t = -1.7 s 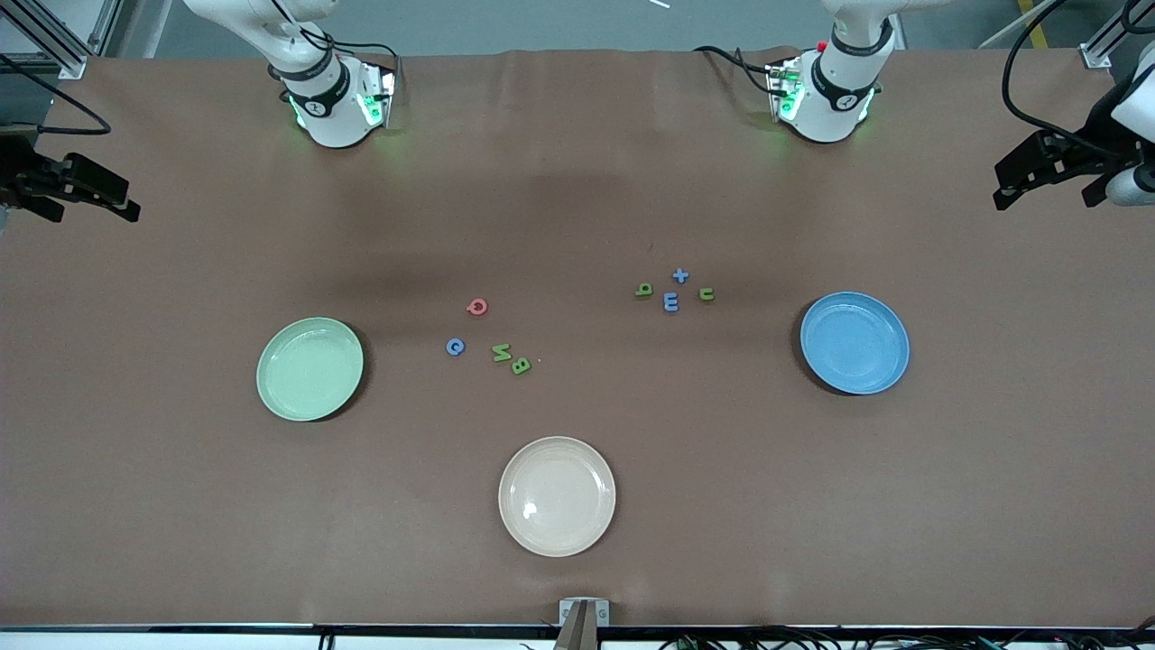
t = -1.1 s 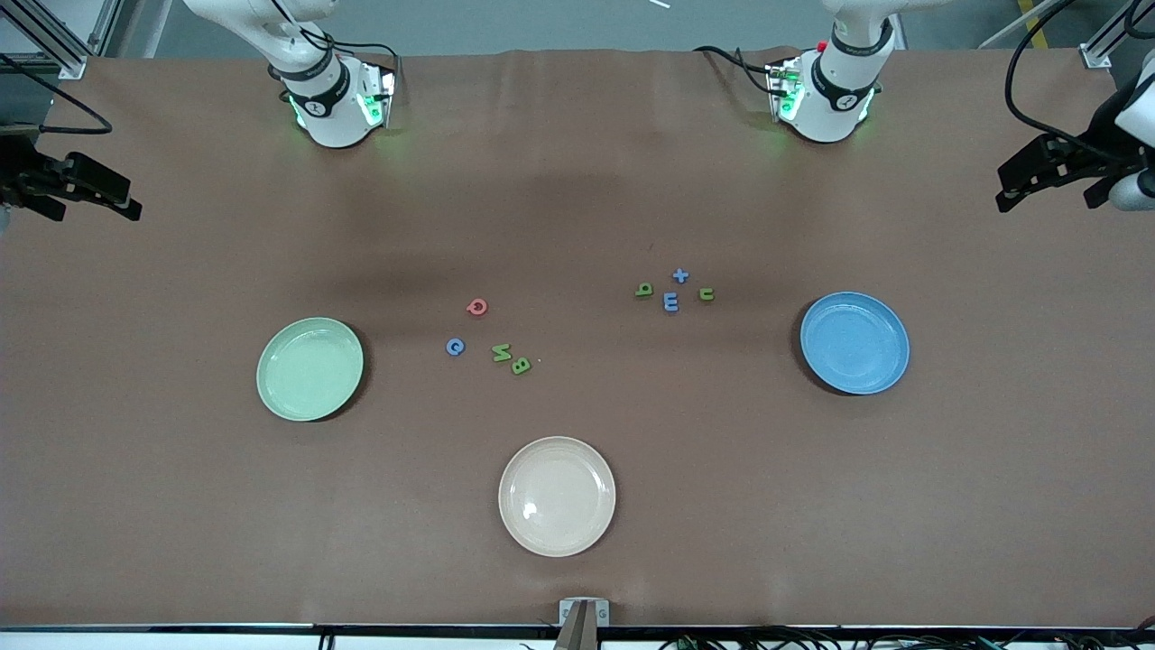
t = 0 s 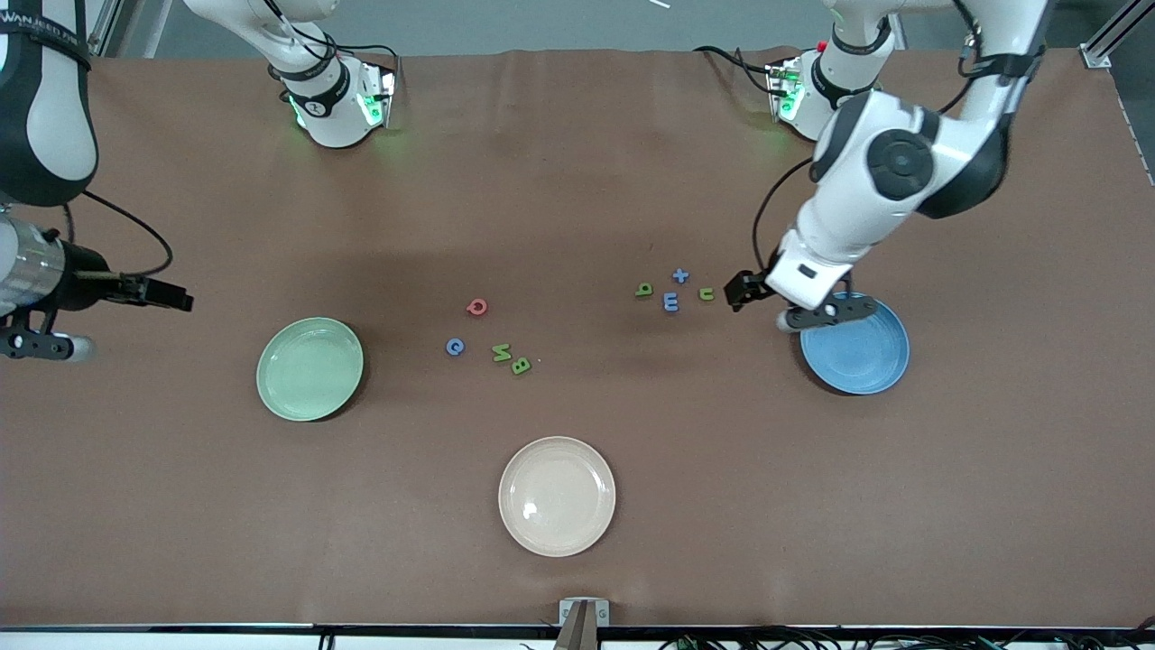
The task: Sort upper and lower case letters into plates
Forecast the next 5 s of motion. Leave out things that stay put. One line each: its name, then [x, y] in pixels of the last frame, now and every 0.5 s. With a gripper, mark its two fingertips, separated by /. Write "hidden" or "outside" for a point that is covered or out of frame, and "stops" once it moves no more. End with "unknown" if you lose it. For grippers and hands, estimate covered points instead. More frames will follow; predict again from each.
blue letter G: [455, 347] [455, 347] [455, 347] [455, 347] [455, 347] [455, 347] hidden hidden [393, 365] [345, 354] [310, 348]
green letter u: [706, 294] [706, 294] [706, 294] [706, 294] [706, 294] [706, 294] hidden hidden hidden [873, 374] hidden
robot's left gripper: [737, 308]/[788, 299] [709, 288]/[751, 282] [696, 285]/[729, 282] [698, 289]/[728, 287] [695, 294]/[720, 293] [697, 296]/[718, 294] [700, 297]/[713, 296] [740, 330]/[753, 327] [856, 365]/[870, 361] [871, 369]/[897, 361] [798, 366]/[845, 349]
robot's right gripper: [130, 298]/[189, 304] [243, 309]/[287, 339] [350, 322]/[383, 356] [414, 341]/[441, 374] [431, 336]/[456, 368] [441, 335]/[463, 362] [446, 340]/[462, 360] [448, 348]/[458, 360] [383, 357]/[395, 368] [335, 354]/[348, 364] [296, 347]/[309, 354]

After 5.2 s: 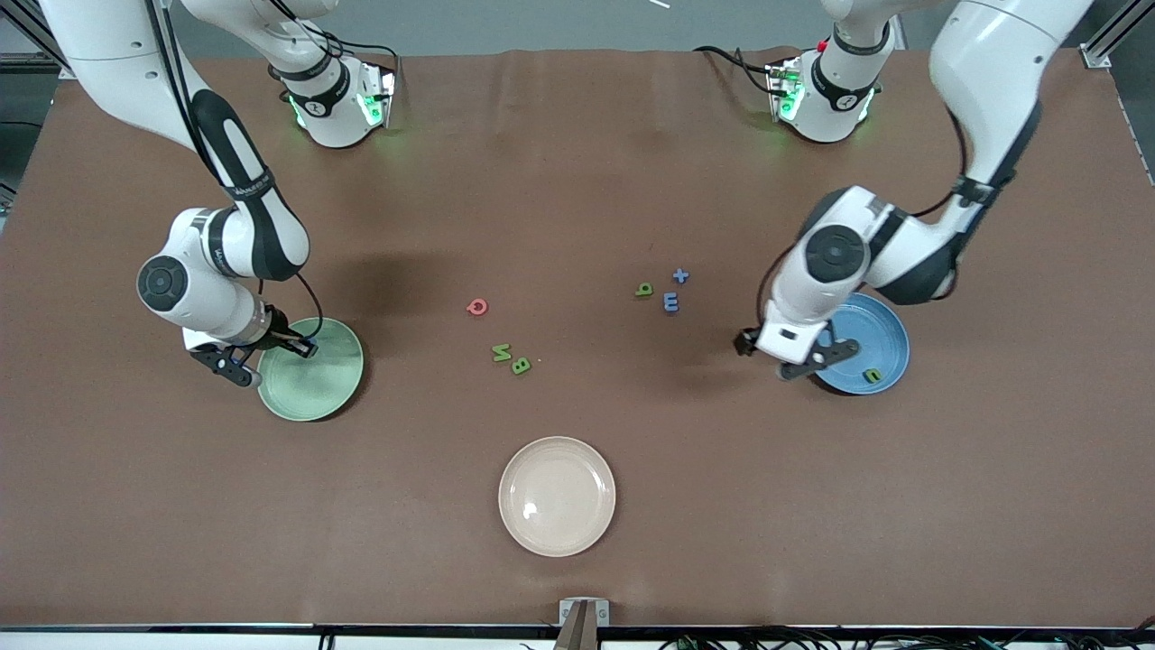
blue letter m: [670, 302] [670, 302] hidden hidden hidden hidden hidden hidden hidden [843, 347] [843, 347]
robot's left gripper: [751, 353]/[796, 336] [684, 319]/[725, 307] [665, 307]/[699, 300] [657, 304]/[687, 298] [658, 303]/[682, 299] [664, 307]/[677, 305] [739, 345]/[753, 341] [839, 355]/[853, 352] [826, 344]/[859, 336] [754, 316]/[795, 302] [692, 298]/[723, 275]
robot's right gripper: [299, 343]/[312, 351] [310, 341]/[323, 348] [306, 338]/[328, 349] [305, 333]/[338, 351] [362, 316]/[397, 347] [414, 288]/[442, 325] [416, 256]/[440, 296] [407, 291]/[425, 332] [438, 295]/[453, 335] [455, 294]/[470, 333] [462, 299]/[475, 336]

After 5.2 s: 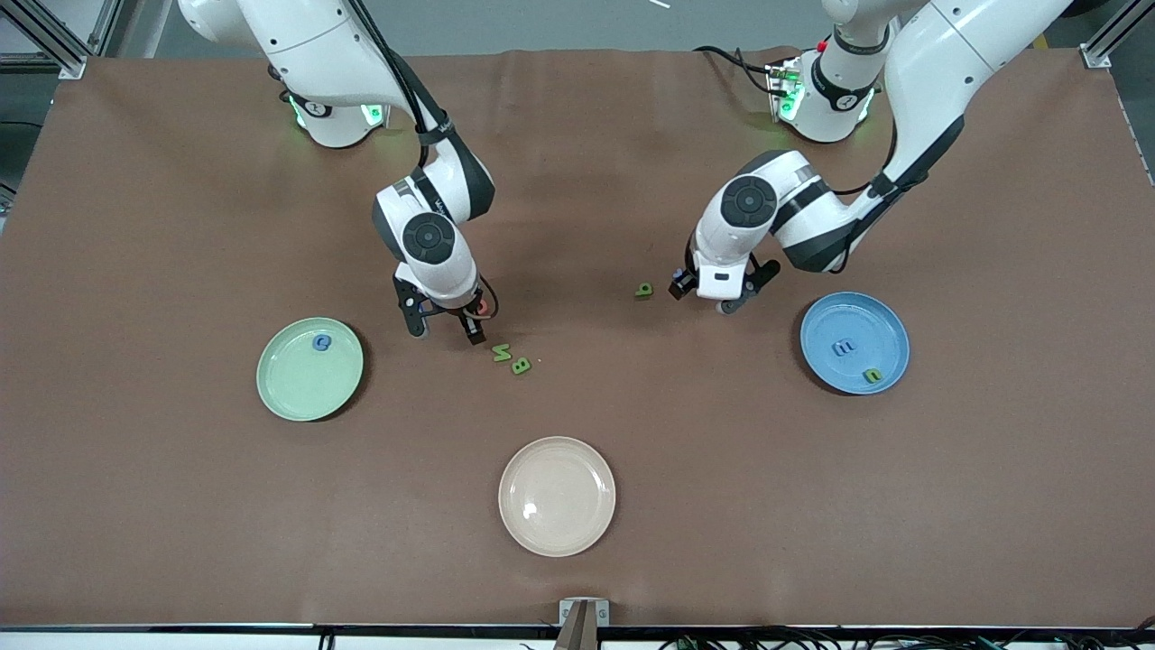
blue letter x: [680, 274] hidden hidden hidden hidden hidden hidden hidden [864, 363] stops
robot's left gripper: [682, 292]/[710, 267] [675, 287]/[694, 263] [672, 284]/[689, 263] [675, 282]/[685, 269] [680, 291]/[688, 282] [730, 343]/[737, 333] [820, 362]/[828, 352] [848, 355]/[857, 343] [824, 356]/[849, 323] [713, 322]/[748, 291] [654, 293]/[686, 278]
robot's right gripper: [465, 299]/[478, 334] [474, 297]/[486, 328] [477, 299]/[486, 324] [477, 299]/[486, 323] [478, 305]/[483, 320] [438, 330]/[443, 346] [365, 345]/[374, 360] [323, 338]/[333, 352] [333, 348]/[342, 361] [340, 349]/[350, 363] [339, 330]/[366, 365]

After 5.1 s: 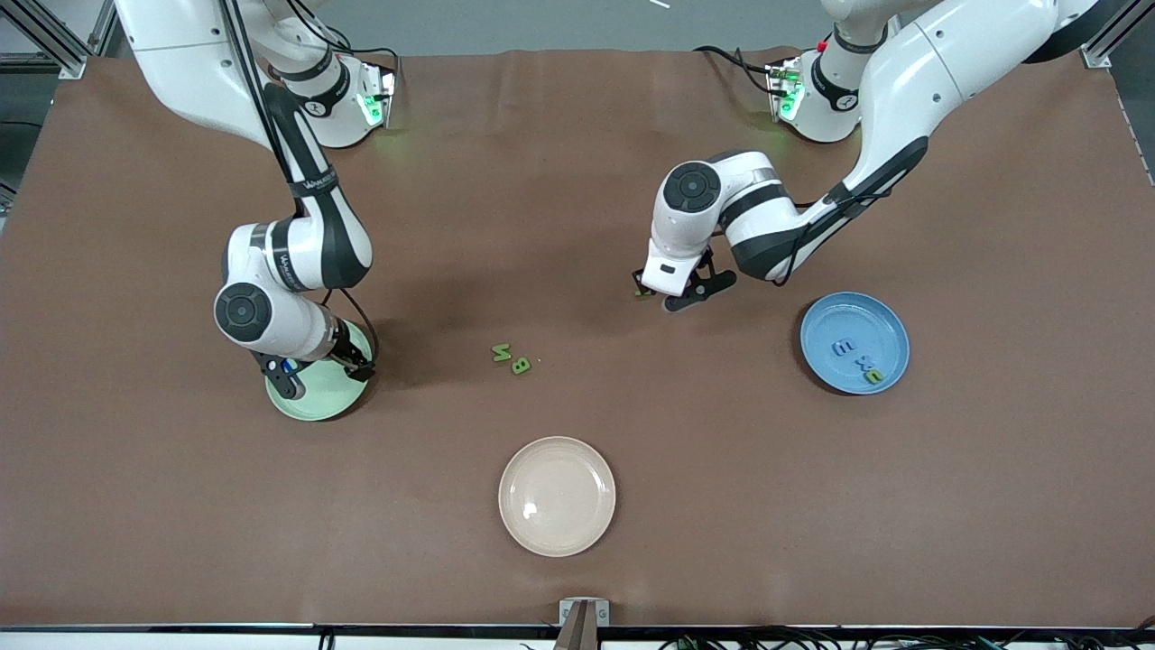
green letter p: [643, 289] hidden hidden hidden hidden hidden hidden hidden hidden [823, 352] [823, 352]
robot's left gripper: [652, 291]/[682, 277] [637, 289]/[666, 279] [633, 294]/[662, 284] [634, 295]/[661, 286] [638, 295]/[654, 289] [684, 329]/[700, 320] [753, 358]/[767, 346] [792, 357]/[806, 344] [833, 355]/[846, 340] [842, 364]/[866, 332] [833, 384]/[864, 344]
robot's right gripper: [342, 329]/[369, 366] [391, 276]/[419, 319] [439, 293]/[461, 340] [445, 297]/[463, 345] [450, 326]/[464, 371] [465, 336]/[479, 378] [482, 335]/[496, 376] [492, 337]/[504, 376] [505, 333]/[517, 368] stops

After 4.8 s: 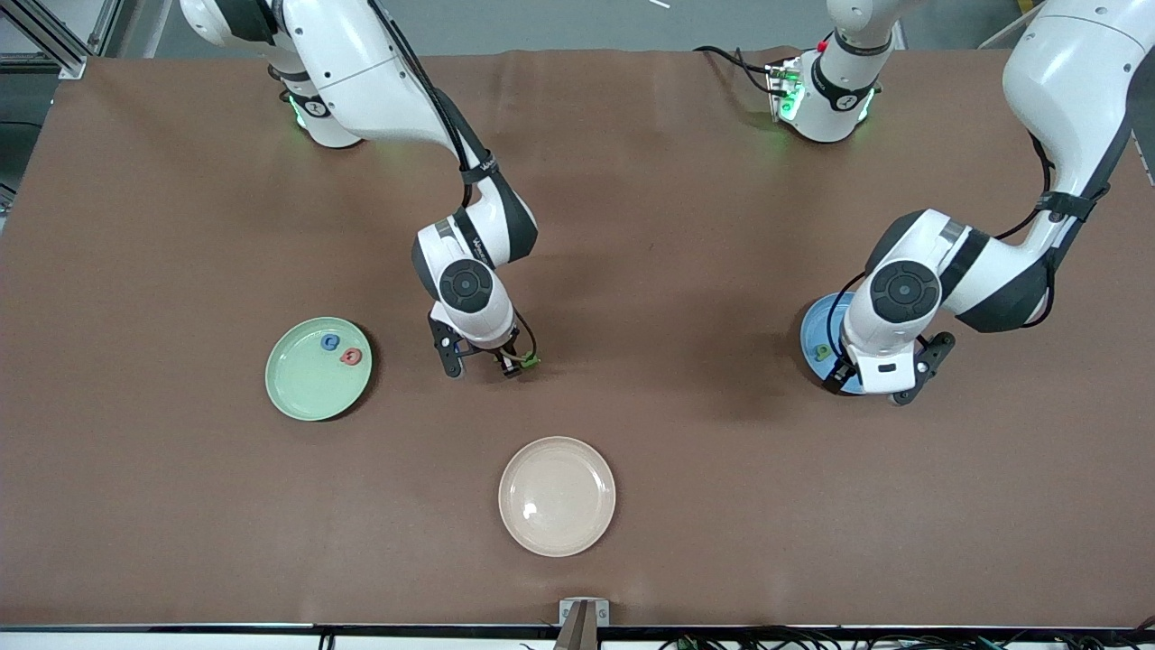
robot's left gripper: [838, 381]/[868, 340] [831, 388]/[864, 349] [856, 403]/[901, 370] [890, 400]/[947, 371] [935, 383]/[1005, 358] [929, 336]/[1006, 314] [967, 267]/[1045, 244] [976, 239]/[1050, 225] [997, 222]/[1068, 211] [972, 213]/[1050, 204] [975, 210]/[1052, 201]
robot's right gripper: [501, 334]/[513, 365] [499, 334]/[511, 364] [497, 341]/[503, 357] [425, 348]/[434, 364] [337, 366]/[349, 378] [298, 365]/[310, 376] [299, 349]/[310, 359] [296, 343]/[319, 363] [361, 340]/[387, 379] [469, 326]/[492, 363] [502, 342]/[523, 380]

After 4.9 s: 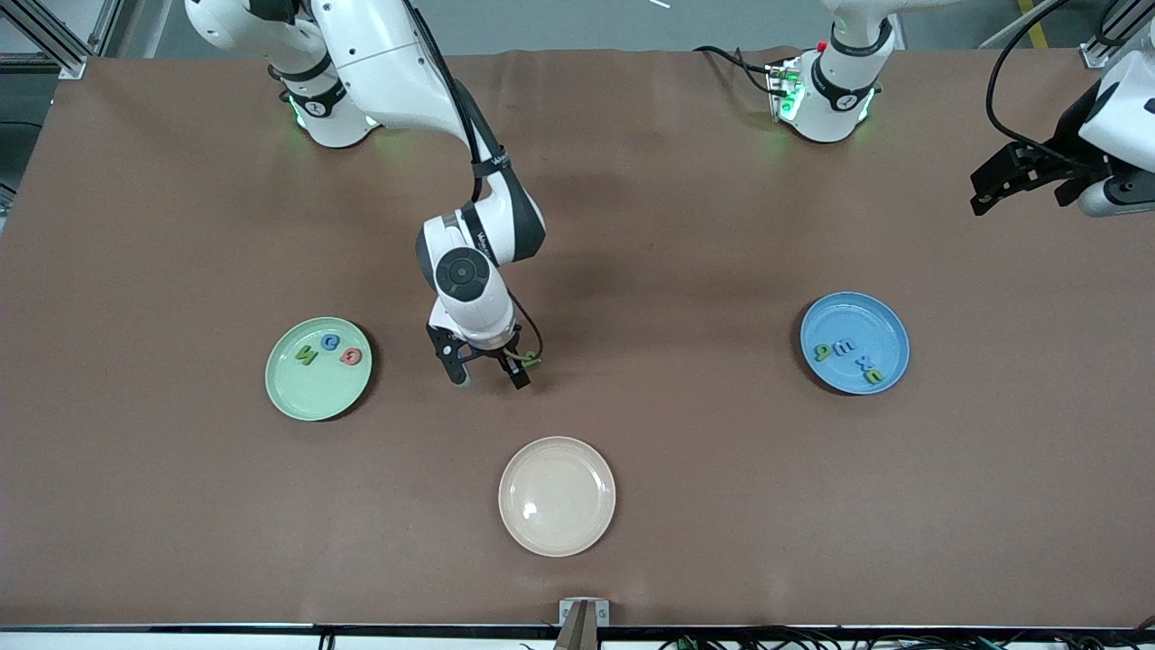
green letter B: [529, 359] [529, 359] hidden hidden hidden hidden hidden hidden hidden hidden [323, 377]
robot's right gripper: [499, 340]/[520, 378] [516, 348]/[535, 383] [525, 343]/[541, 371] [530, 354]/[537, 365] [488, 361]/[496, 372] [347, 354]/[357, 364] [295, 355]/[306, 364] [314, 362]/[325, 370] [319, 369]/[330, 376] [309, 364]/[342, 387] [237, 354]/[278, 377]

